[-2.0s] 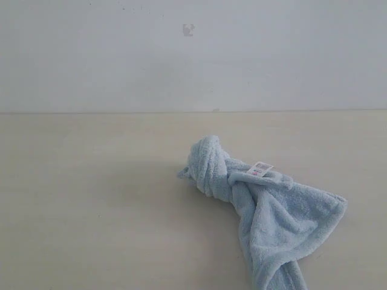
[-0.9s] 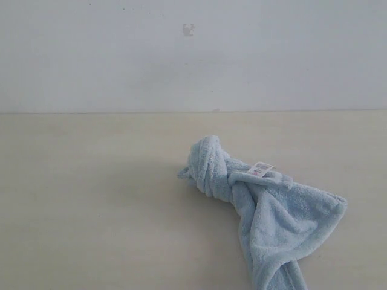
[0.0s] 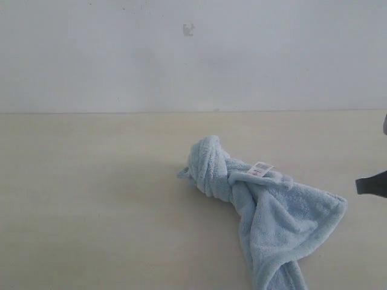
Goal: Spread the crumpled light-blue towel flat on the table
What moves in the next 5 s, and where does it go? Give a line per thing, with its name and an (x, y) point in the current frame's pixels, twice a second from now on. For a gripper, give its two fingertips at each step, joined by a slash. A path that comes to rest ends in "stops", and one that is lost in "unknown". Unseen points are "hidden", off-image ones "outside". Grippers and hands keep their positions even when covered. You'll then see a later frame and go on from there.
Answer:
light-blue towel: (266, 210) (266, 209) (265, 207) (249, 228) (242, 238) (247, 246) (249, 248) (246, 251) (239, 262) (236, 265) (236, 265)
robot's left gripper: outside outside outside outside outside outside outside outside outside outside (143, 152)/(144, 152)
robot's right gripper: outside (232, 162)/(248, 153) (210, 179)/(215, 176) (197, 175)/(202, 172) (200, 201)/(202, 200) (194, 213)/(209, 214) (217, 187)/(229, 185) (270, 201)/(270, 201) (214, 233)/(214, 232) (219, 223)/(219, 223) (262, 229)/(262, 229)

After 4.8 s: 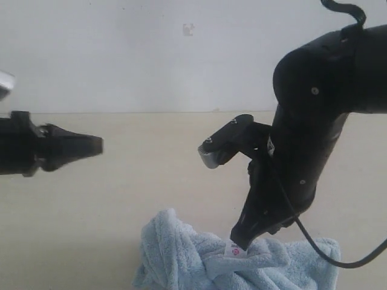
light-blue towel: (236, 265) (236, 265) (236, 265) (236, 265) (236, 265) (235, 264) (235, 262) (209, 254) (190, 250) (191, 254) (192, 237)
robot's left gripper: (98, 144)/(99, 144) (137, 144)/(138, 144) (39, 159)/(42, 160) (112, 179)/(116, 181) (135, 204)/(180, 212) (125, 222)/(169, 228) (149, 231)/(170, 232) (145, 223)/(148, 226) (144, 198)/(146, 203) (152, 199)/(154, 203) (151, 199)/(153, 204)
robot's right gripper: (264, 228)/(264, 227) (256, 224)/(257, 224) (254, 222)/(254, 222) (253, 224)/(253, 224) (238, 232)/(238, 232) (238, 232)/(238, 231) (238, 232)/(238, 231) (237, 232)/(238, 231) (180, 241)/(196, 223) (176, 252)/(189, 224) (182, 242)/(184, 239)

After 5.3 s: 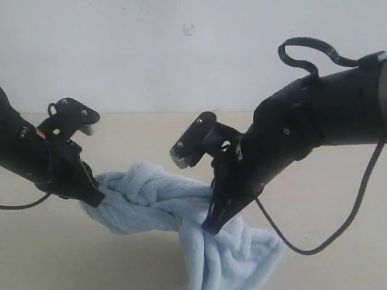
light-blue towel: (193, 220) (203, 209) (212, 197) (187, 201) stops
robot's left gripper: (91, 191)/(94, 194) (86, 184)/(89, 186) (84, 179)/(86, 180) (82, 169)/(89, 172) (71, 149)/(111, 156) (82, 115)/(122, 116) (153, 165)/(186, 172) (190, 177)/(214, 213) (177, 218)/(198, 255) (193, 237)/(200, 248) (198, 248)/(216, 277)
robot's right gripper: (223, 203)/(225, 201) (263, 175)/(265, 174) (296, 176)/(299, 175) (294, 184)/(314, 172) (239, 177)/(260, 170) (235, 173)/(257, 164) (302, 242)/(326, 227) (291, 188)/(312, 173) (283, 208)/(305, 195) (307, 179)/(330, 175) (301, 178)/(324, 173)

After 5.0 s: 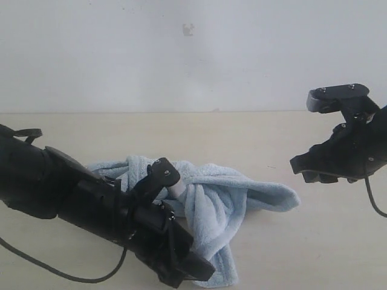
robot's left gripper: (196, 248)/(213, 277) (197, 247)/(202, 251) (200, 256)/(202, 258) (184, 248)/(185, 250) (191, 269)/(194, 272) (194, 242)/(220, 265) (193, 246)/(219, 267) (201, 262)/(205, 265) (217, 231)/(219, 233) (210, 230)/(212, 232) (209, 231)/(211, 233)
robot's right gripper: (301, 178)/(324, 173) (301, 176)/(324, 172) (299, 179)/(322, 175) (280, 186)/(301, 182) (273, 182)/(294, 179) (260, 186)/(281, 181) (260, 185)/(281, 180) (260, 183)/(281, 178) (273, 192)/(293, 184) (267, 189)/(286, 181) (262, 221)/(278, 206)

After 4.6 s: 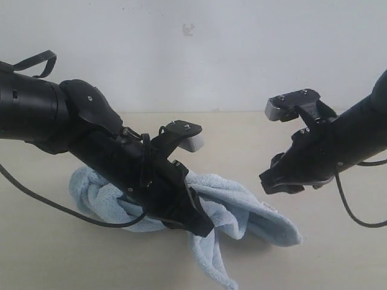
light-blue towel: (183, 208) (183, 209) (186, 206) (203, 190) (204, 191) (210, 196) (206, 196) stops
robot's left gripper: (210, 230)/(212, 232) (208, 232)/(210, 234) (187, 228)/(189, 230) (45, 181)/(48, 182) (40, 181)/(43, 181) (48, 198)/(51, 199) (40, 194)/(73, 193) (119, 158)/(137, 176) (137, 190)/(146, 228) (130, 184)/(141, 220) (135, 190)/(136, 192)
robot's right gripper: (263, 188)/(282, 180) (260, 224)/(275, 209) (277, 218)/(278, 218) outside (381, 179)/(384, 179) (354, 187)/(380, 183) (346, 176)/(372, 173) (314, 205)/(335, 192) (340, 241)/(360, 225) (340, 245)/(360, 229) (354, 247)/(355, 246)

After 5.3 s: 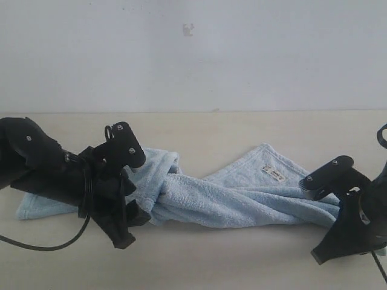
light-blue towel: (204, 196) (204, 196) (207, 192) (144, 190) (163, 213) (176, 225) (184, 230) (184, 230) (187, 231) stops
robot's left gripper: (135, 193)/(147, 220) (132, 195)/(140, 211) (127, 133)/(129, 135) outside outside (3, 142)/(24, 158) (8, 107)/(53, 134) (44, 123)/(61, 131) (72, 123)/(75, 125) (124, 171)/(128, 178) (112, 153)/(138, 174)
robot's right gripper: (345, 242)/(345, 241) (340, 239)/(341, 239) (340, 238)/(340, 238) (347, 182)/(347, 182) (372, 224)/(372, 224) outside (351, 232)/(375, 232) (360, 235)/outside (319, 175)/(322, 175) (282, 160)/(284, 160) (259, 153)/(279, 153)

